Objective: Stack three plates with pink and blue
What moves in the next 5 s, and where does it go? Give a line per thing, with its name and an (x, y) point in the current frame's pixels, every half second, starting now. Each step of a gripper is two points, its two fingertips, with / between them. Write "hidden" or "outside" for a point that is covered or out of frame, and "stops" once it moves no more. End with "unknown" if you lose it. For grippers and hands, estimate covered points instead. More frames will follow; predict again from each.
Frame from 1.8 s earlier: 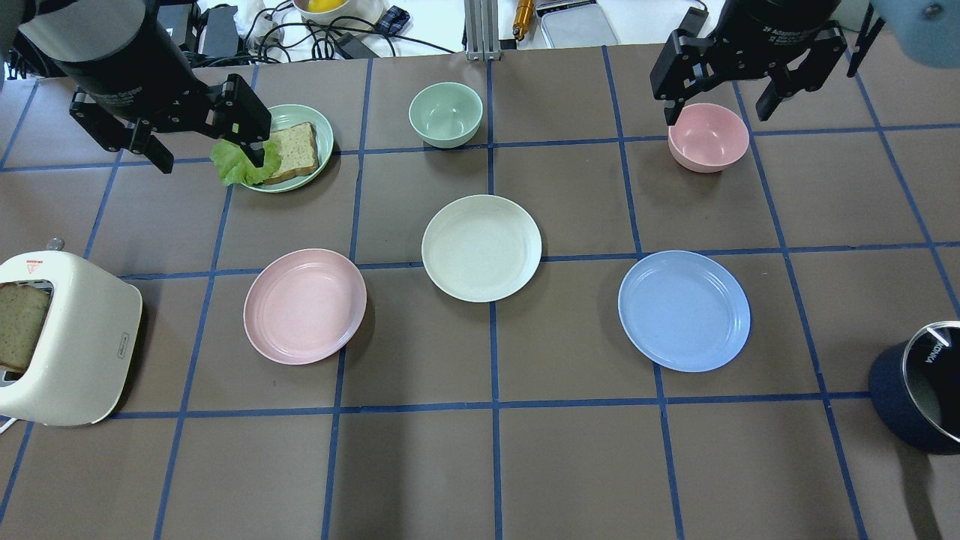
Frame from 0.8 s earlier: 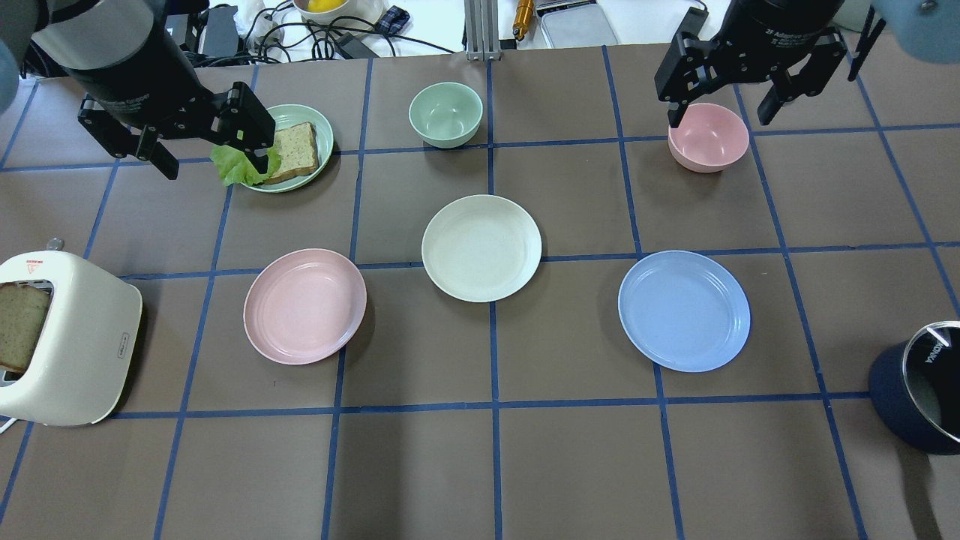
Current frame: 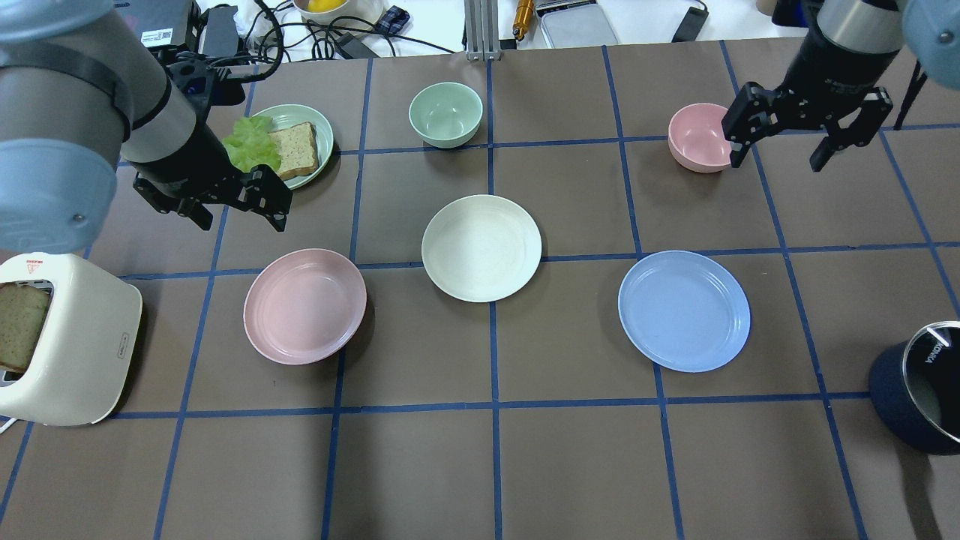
pink plate: (305, 306) (305, 306) (305, 306) (305, 306) (305, 306) (305, 306) (305, 306) (304, 306) (301, 303) (299, 289) (304, 249)
robot's left gripper: (211, 224)/(279, 225) (219, 254)/(280, 254) (249, 263)/(309, 259) (309, 270)/(358, 263) (333, 289)/(377, 283) (337, 305)/(369, 301) (350, 312)/(375, 309) (357, 307)/(375, 305) (358, 296)/(359, 296) (354, 285)/(356, 285) (363, 250)/(365, 250)
robot's right gripper: (735, 164)/(809, 168) (739, 236)/(803, 240) (723, 284)/(780, 286) (719, 297)/(773, 300) (716, 309)/(766, 312) (729, 306)/(770, 311) (727, 310)/(763, 315) (736, 315)/(748, 317) (742, 314)/(744, 314) (746, 304)/(748, 304) (752, 295)/(754, 295)

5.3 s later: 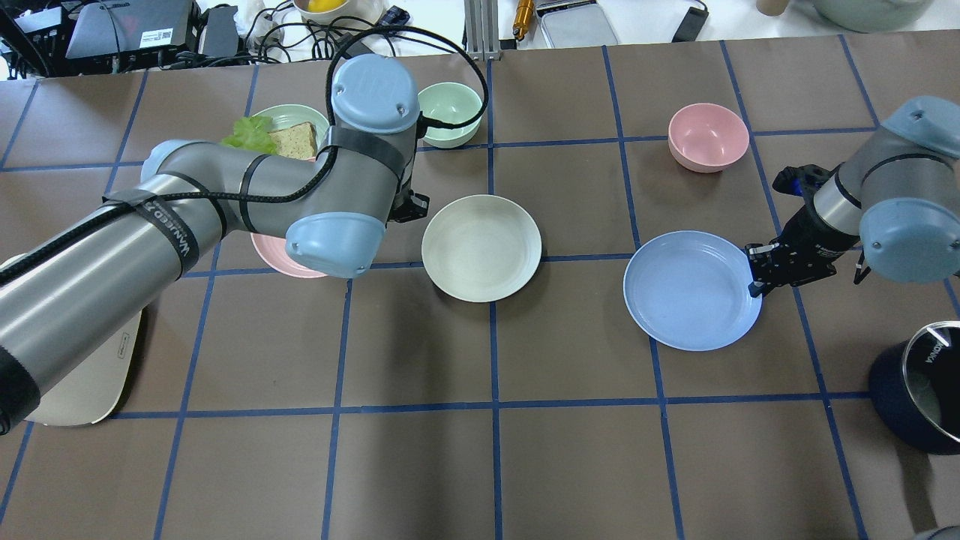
pink plate: (307, 222) (365, 217) (421, 213) (443, 219) (456, 229) (468, 239) (477, 244) stops
blue plate: (691, 291) (691, 290) (692, 289) (693, 288) (695, 280) (697, 271) (698, 263) (698, 259) (699, 254) (699, 253) (681, 251)
robot's left gripper: (378, 223)/(380, 224) (430, 201)/(432, 201) (486, 209)/(488, 210) (521, 218)/(523, 218) (541, 229)/(542, 229) (537, 242)/(539, 242) (534, 250)/(536, 250) (540, 244)/(541, 245) (539, 243)/(540, 243) (538, 243)/(540, 243) (527, 237)/(556, 241)
robot's right gripper: (752, 294)/(755, 294) (752, 293)/(754, 293) (752, 293)/(754, 293) (754, 287)/(757, 287) (762, 270)/(765, 271) (761, 270)/(764, 271) (756, 269)/(758, 269) (759, 264)/(761, 264) stops

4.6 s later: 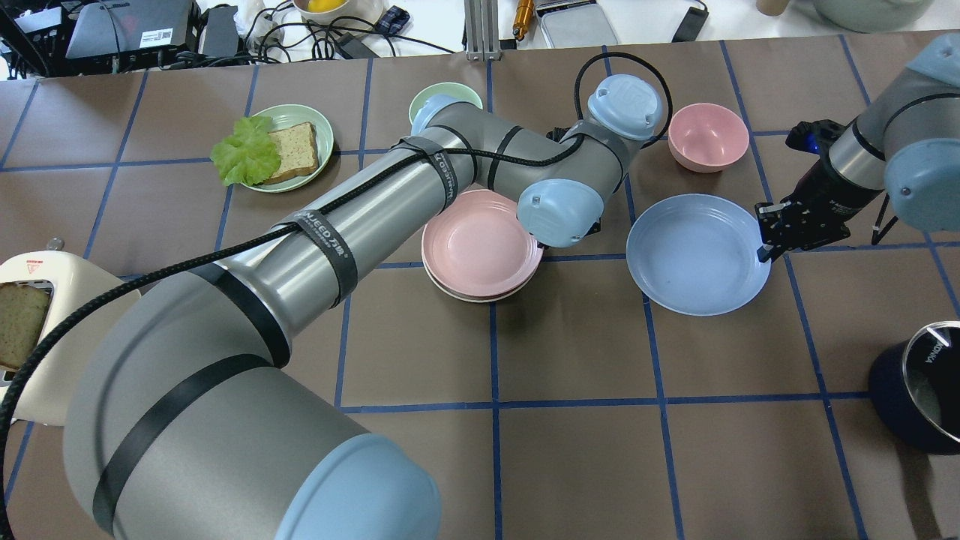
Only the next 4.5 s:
blue plate: (699, 253) (677, 251) (656, 248) (612, 242) (561, 234) (530, 235) (504, 237) (486, 239) stops
robot's left gripper: (539, 242)/(541, 243) (522, 234)/(561, 239) (505, 201)/(563, 209) (443, 161)/(509, 173) (339, 130)/(416, 146) (250, 123)/(334, 141) (224, 161)/(307, 176) (224, 212)/(303, 224) (223, 240)/(306, 251) (207, 239)/(290, 248)
robot's right gripper: (761, 259)/(763, 259) (759, 258)/(761, 258) (721, 254)/(724, 254) (677, 249)/(679, 250) (624, 240)/(627, 241) (568, 246)/(570, 247) (552, 248)/(554, 248) (541, 250)/(544, 251) (537, 231)/(578, 242) (573, 175)/(634, 180)

